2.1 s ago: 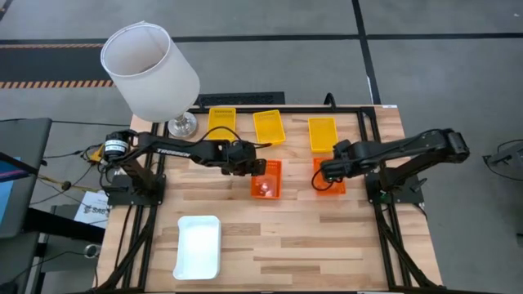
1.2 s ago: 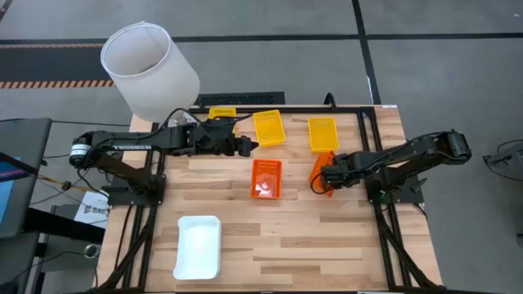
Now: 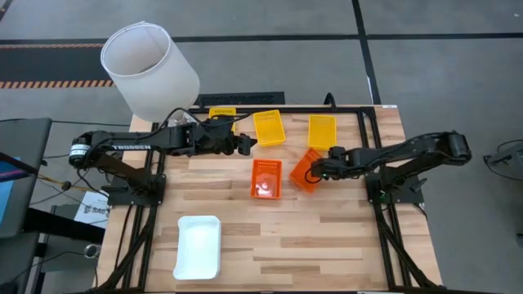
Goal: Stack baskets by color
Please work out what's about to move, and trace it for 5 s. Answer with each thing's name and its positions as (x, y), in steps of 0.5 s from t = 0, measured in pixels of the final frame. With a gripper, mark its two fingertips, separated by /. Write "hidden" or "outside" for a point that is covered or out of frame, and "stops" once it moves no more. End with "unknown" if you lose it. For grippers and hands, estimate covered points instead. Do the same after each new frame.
orange basket: (266, 179) (266, 179) (266, 179) (266, 179) (257, 180) (257, 180) (257, 180) (257, 180) (257, 181) (257, 181) (253, 182)
orange basket: (309, 170) (307, 180) (306, 198) (301, 210) (291, 196) (278, 152) (269, 145) (264, 156) (260, 168) (257, 181) (253, 180)
robot's left gripper: (249, 139)/(256, 140) (249, 139)/(256, 141) (252, 146)/(258, 149) (252, 148)/(258, 151) (249, 145)/(255, 148) (254, 142)/(259, 144) (252, 139)/(258, 141) (256, 144)/(257, 144) (251, 157)/(251, 157) (251, 170)/(251, 170) (246, 168)/(246, 168)
robot's right gripper: (323, 172)/(331, 172) (316, 171)/(317, 171) (312, 180)/(313, 180) (309, 201)/(310, 201) (299, 181)/(299, 181) (291, 132)/(291, 132) (281, 132)/(281, 132) (279, 132)/(280, 132) (302, 136)/(310, 132) (304, 142)/(312, 137) (302, 144)/(310, 140)

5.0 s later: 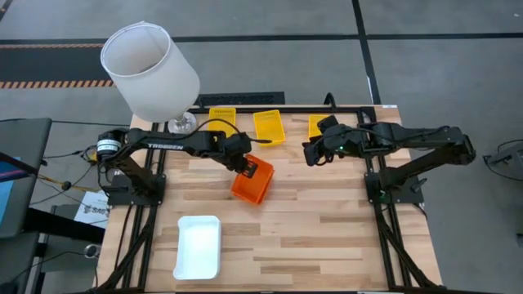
yellow basket: (269, 128) (269, 128) (269, 128) (269, 128) (269, 128) (269, 128) (269, 128) (269, 128) (271, 129) (277, 130) (252, 119)
robot's left gripper: (246, 168)/(246, 168) (245, 169)/(246, 170) (242, 168)/(249, 171) (239, 140)/(248, 144) (232, 127)/(241, 130) (233, 128)/(242, 130) (234, 128)/(243, 130) (249, 130)/(258, 130) (257, 136)/(266, 136) (263, 136)/(263, 136) (243, 119)/(243, 119)
robot's right gripper: (302, 144)/(310, 140) (302, 145)/(310, 140) (304, 145)/(312, 140) (312, 139)/(321, 135) (311, 141)/(320, 136) (312, 142)/(322, 137) (312, 141)/(322, 136) (316, 136)/(326, 131) (321, 139)/(330, 134) (333, 134)/(341, 130) (342, 129)/(350, 125)

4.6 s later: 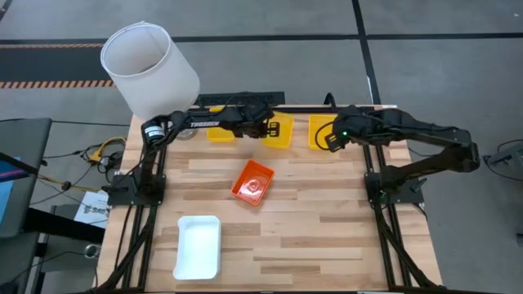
yellow basket: (221, 124) (221, 124) (221, 124) (221, 124) (226, 126) (234, 133) (239, 140) stops
yellow basket: (278, 130) (246, 117) (229, 116) (223, 119) (226, 124) (235, 132) (239, 140) stops
white basket: (198, 247) (198, 247) (198, 247) (198, 247) (198, 247) (198, 247) (198, 247) (198, 247) (198, 247) (198, 247) (200, 236)
robot's left gripper: (265, 134)/(265, 134) (232, 118)/(232, 118) (215, 116)/(215, 116) (209, 113)/(209, 113) (213, 121)/(213, 121) (222, 130)/(222, 130) (229, 139)/(229, 139) (222, 139)/(229, 140) (226, 143)/(235, 145) (205, 222)/(206, 223) (199, 233)/(199, 233)

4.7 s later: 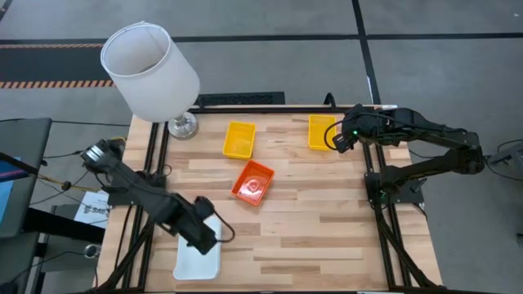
white basket: (198, 247) (202, 229) (206, 210) (211, 191) (213, 186) (215, 181) stops
robot's left gripper: (201, 230)/(201, 230) (198, 226)/(198, 226) (207, 197)/(207, 197) (210, 169)/(210, 169) (213, 160)/(213, 160) (213, 145)/(213, 145) (212, 129)/(212, 129) (209, 125)/(209, 125) (219, 122)/(219, 122) (225, 119)/(227, 121) (224, 115)/(228, 118)
robot's right gripper: (342, 131)/(350, 126) (341, 133)/(349, 128) (341, 133)/(348, 128) (340, 133)/(348, 128) (339, 134)/(346, 130) (302, 162)/(308, 156) (279, 179)/(283, 173) (269, 185)/(271, 177) (309, 139)/(316, 135) (330, 135)/(337, 132) (330, 138)/(338, 136)

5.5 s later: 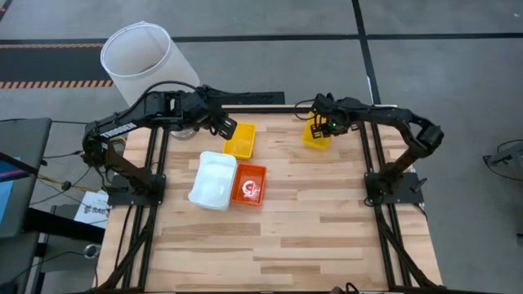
yellow basket: (319, 131) (315, 132) (309, 126) (297, 110) (292, 110) (287, 110) (277, 114) (257, 122) (241, 131) (241, 136) (242, 139)
robot's left gripper: (223, 113)/(227, 115) (223, 112)/(228, 114) (235, 116)/(239, 119) (266, 105)/(271, 108) (271, 107)/(278, 109) (274, 107)/(274, 107) (265, 112)/(265, 112) (238, 115)/(238, 115) (231, 120)/(231, 120) (232, 130)/(232, 130) (232, 130)/(234, 130)
robot's right gripper: (328, 135)/(336, 134) (326, 138)/(330, 137) (321, 128)/(321, 128) (310, 111)/(311, 111) (302, 108)/(303, 108) (302, 108)/(302, 108) (307, 109)/(315, 104) (328, 120)/(336, 114) (325, 127)/(332, 120) stops

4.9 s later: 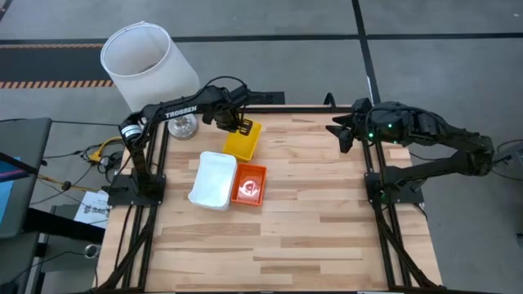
yellow basket: (242, 139) (241, 139) (241, 139) (241, 140) (242, 140) (245, 138) (247, 137) (249, 137) (249, 138) (248, 138) (254, 135)
robot's left gripper: (232, 130)/(233, 130) (229, 130)/(236, 132) (226, 133)/(232, 135) (230, 132)/(230, 132) (232, 131)/(232, 131) (234, 132)/(234, 132) (237, 129)/(237, 129) (239, 131)/(239, 131) (239, 131)/(244, 132) (238, 131)/(238, 132) (244, 129)/(244, 129)

